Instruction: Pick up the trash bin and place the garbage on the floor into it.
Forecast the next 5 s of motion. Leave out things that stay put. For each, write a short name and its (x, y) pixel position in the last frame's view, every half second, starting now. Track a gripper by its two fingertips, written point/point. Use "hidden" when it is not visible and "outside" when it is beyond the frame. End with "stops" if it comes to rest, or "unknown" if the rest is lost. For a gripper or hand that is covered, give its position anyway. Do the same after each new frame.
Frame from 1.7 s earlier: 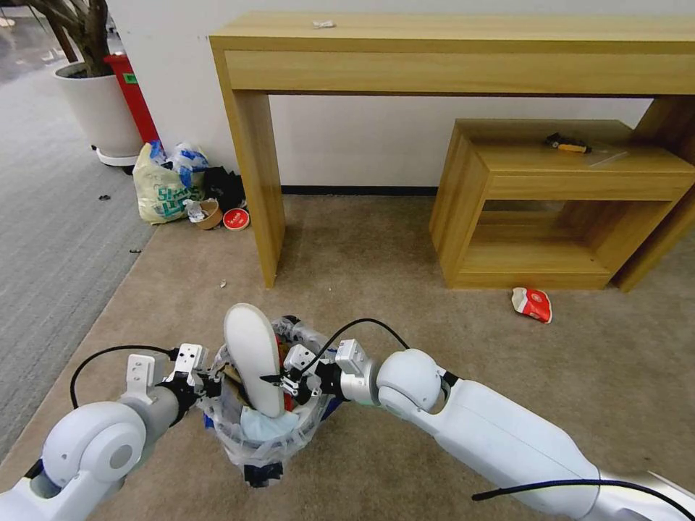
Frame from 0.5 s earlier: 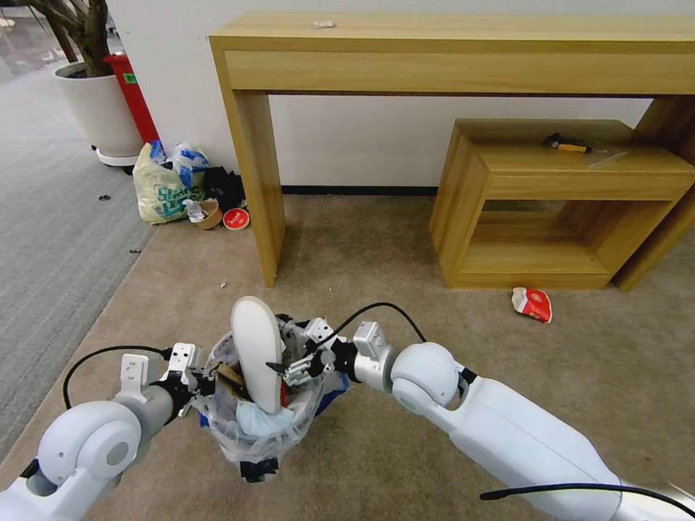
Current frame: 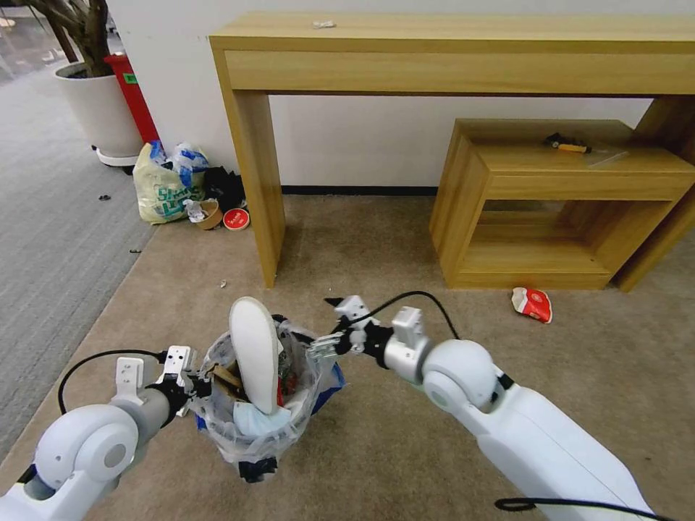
trash bin with plastic liner: (266, 393) (266, 393) (267, 393) (266, 392) (264, 390) (261, 389) (258, 388) (252, 385) (247, 383) (242, 381) (241, 381)
white slipper: (255, 355) (263, 351) (267, 351) (265, 349) (262, 347) (260, 346) (257, 345) (251, 343) (244, 341) (238, 339) (237, 338)
red paper cup: (532, 305) (532, 305) (536, 305) (549, 305) (575, 305) (604, 305) (633, 306) (658, 307) stops
robot's left gripper: (219, 370)/(219, 370) (217, 371)/(217, 371) (219, 369)/(219, 369) (218, 369)/(218, 369) (215, 367)/(215, 367) (213, 366)/(213, 366) (208, 365)/(208, 365) (202, 364)/(202, 364) (190, 363)/(190, 363) stops
robot's right gripper: (332, 299)/(298, 331) (406, 282)/(366, 298) (439, 286)/(395, 295) (428, 291)/(385, 305) (421, 296)/(378, 312) (416, 302)/(374, 318) (414, 306)/(372, 322) (412, 314)/(371, 329) (417, 342)/(384, 350) (387, 383)/(357, 385) (370, 391)/(342, 391)

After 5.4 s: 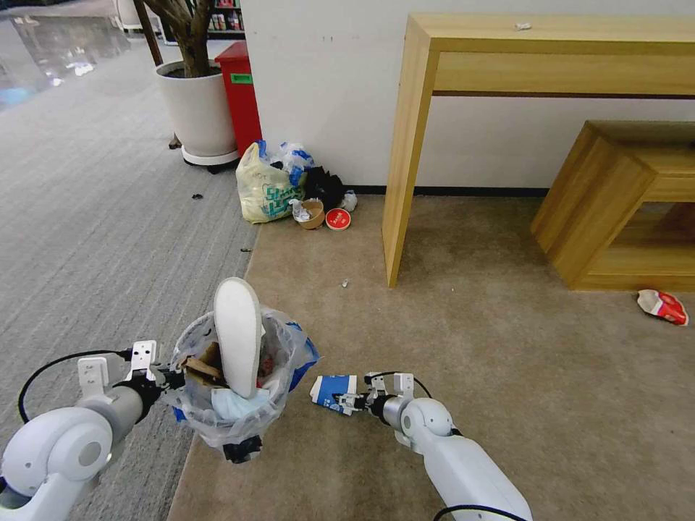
white slipper: (239, 338) (241, 339) (245, 339) (248, 340) (248, 340) (248, 340) (248, 340) (243, 344) (237, 350) (232, 351) (227, 351)
blue paper cup: (335, 393) (335, 393) (327, 393) (321, 393) (321, 390) (334, 368) (360, 322) (325, 315) (281, 315) (269, 315) (266, 315)
robot's left gripper: (191, 360)/(191, 360) (192, 362)/(192, 362) (197, 362)/(198, 362) (200, 363)/(200, 363) (199, 363)/(199, 363) (199, 363)/(199, 363) (200, 362)/(200, 362) (203, 362)/(203, 362) stops
robot's right gripper: (363, 395)/(336, 395) (356, 392)/(328, 393) (347, 389)/(321, 391) (335, 392)/(322, 393) (332, 390)/(331, 390) (345, 371)/(345, 371) (365, 324)/(365, 324) (362, 273)/(362, 273) (297, 315)/(297, 315) (275, 331)/(275, 332) (303, 313)/(303, 313)

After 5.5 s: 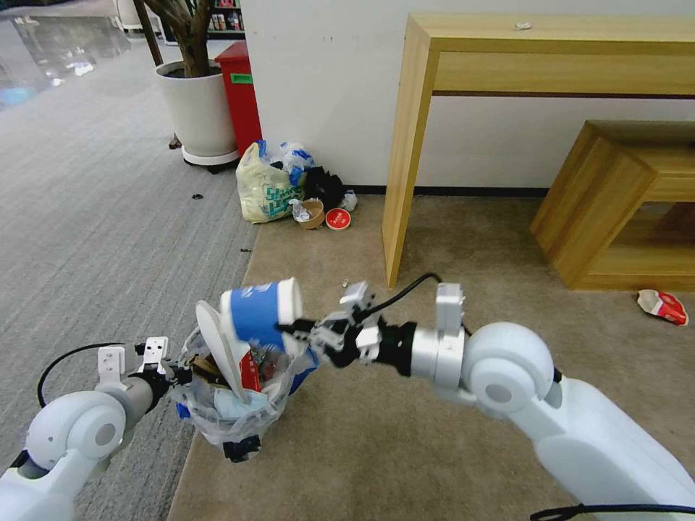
trash bin with plastic liner: (241, 383) (243, 381) (247, 382) (249, 382) (250, 383) (251, 383) (251, 383) (253, 384) (262, 388) (270, 388) (276, 392)
white slipper: (223, 352) (229, 350) (245, 344) (255, 341) (259, 341) (259, 341) (256, 342) (257, 342) (266, 343) (275, 343) (280, 345)
blue paper cup: (262, 316) (240, 350) (252, 349) (249, 359) (251, 369) (255, 374) (253, 377) (255, 377) (263, 381) (271, 381) (276, 385)
red paper cup: (662, 307) (662, 307) (662, 307) (662, 307) (662, 307) (662, 307) (662, 307) (662, 307) (655, 307) (604, 306) (540, 306)
robot's left gripper: (197, 360)/(197, 360) (200, 359)/(200, 359) (204, 357)/(204, 357) (205, 358)/(206, 358) (208, 357)/(208, 357) (206, 359)/(206, 359) (205, 359)/(206, 359) (205, 361)/(205, 361) (210, 361)/(210, 361) (218, 361)/(219, 361) (224, 364)/(224, 364)
robot's right gripper: (281, 324)/(281, 325) (251, 356)/(251, 356) (270, 355)/(270, 355) (257, 363)/(257, 363) (262, 359)/(252, 367) (280, 324)/(248, 344) (357, 276)/(317, 297) (453, 278)/(410, 289) (475, 288)/(431, 295) (496, 293)/(450, 298) (498, 297)/(452, 302)

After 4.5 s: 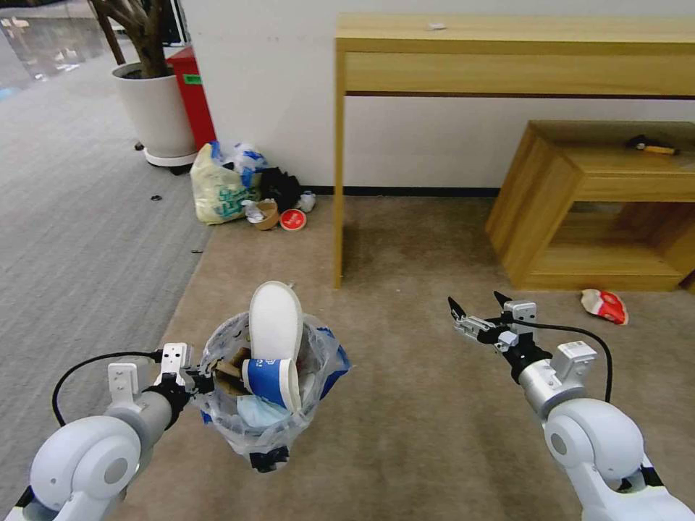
trash bin with plastic liner: (270, 388) (276, 392) (278, 392) (279, 393) (281, 395) (283, 398) (286, 401) (287, 402) (283, 404) (277, 405) (273, 404)
white slipper: (275, 343) (280, 345) (283, 346) (285, 348) (288, 351) (291, 354) (295, 356) (295, 358) (292, 359) (286, 359) (280, 359)
blue paper cup: (271, 381) (276, 385) (279, 387) (282, 389) (283, 393) (285, 395) (288, 398) (289, 400) (286, 401) (280, 401) (275, 400)
red paper cup: (604, 306) (540, 306) (477, 305) (420, 305) (386, 304) (372, 309) (372, 321) (374, 343) (375, 363) (376, 378) (376, 377)
robot's left gripper: (218, 361)/(219, 361) (224, 364)/(224, 364) (226, 365)/(226, 365) (228, 367)/(228, 367) (230, 369)/(231, 369) (233, 371)/(233, 371) (236, 373)/(236, 373) (236, 376)/(236, 376) (232, 376)/(233, 376) (226, 378)/(226, 378) (218, 379)/(218, 379)
robot's right gripper: (496, 293)/(450, 298) (498, 297)/(452, 302) (496, 300)/(450, 305) (495, 304)/(449, 309) (497, 308)/(451, 312) (499, 313)/(453, 316) (501, 314)/(455, 316) (500, 315)/(453, 318) (491, 321)/(445, 326) (461, 368)/(424, 372) (429, 385)/(396, 387)

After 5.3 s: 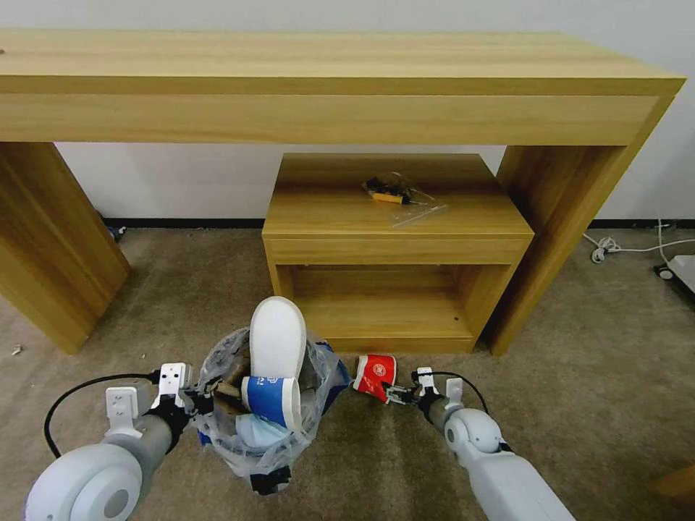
red paper cup: (376, 377) (375, 371) (374, 368) (371, 367) (369, 366) (372, 370) (379, 380) (384, 388) (384, 388) stops
robot's right gripper: (416, 380)/(384, 382) (405, 384)/(375, 386) (395, 381)/(374, 382) (388, 377)/(383, 378) (386, 375)/(386, 375) (393, 345)/(393, 345) (406, 345)/(404, 345) (418, 390)/(398, 384) (425, 398)/(392, 386) (410, 392)/(378, 381) (401, 388)/(380, 381)

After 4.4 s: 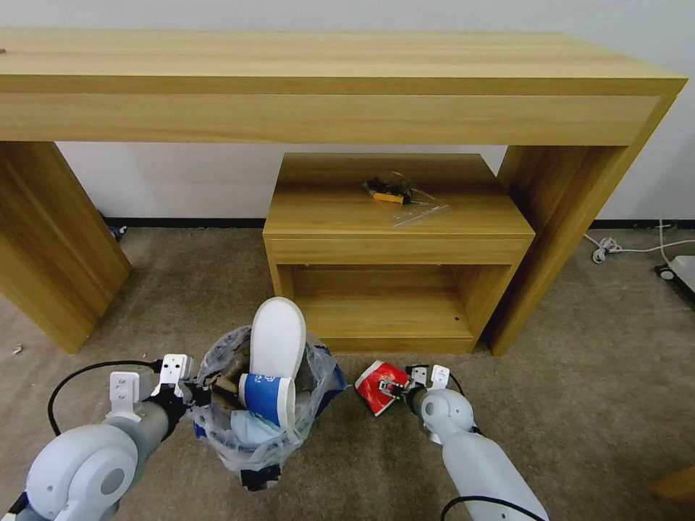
red paper cup: (381, 388) (380, 386) (374, 380) (376, 369) (380, 349) (384, 331) (365, 325) (345, 319) (326, 318) (309, 333) (292, 348)
robot's right gripper: (413, 393)/(381, 382) (403, 389)/(378, 381) (391, 382)/(384, 380) (389, 367)/(389, 367) (397, 348)/(397, 348) (401, 331)/(400, 331) (399, 307)/(399, 307) (343, 317)/(343, 317) (359, 310)/(359, 310) (344, 310)/(344, 311) (306, 343)/(306, 344)

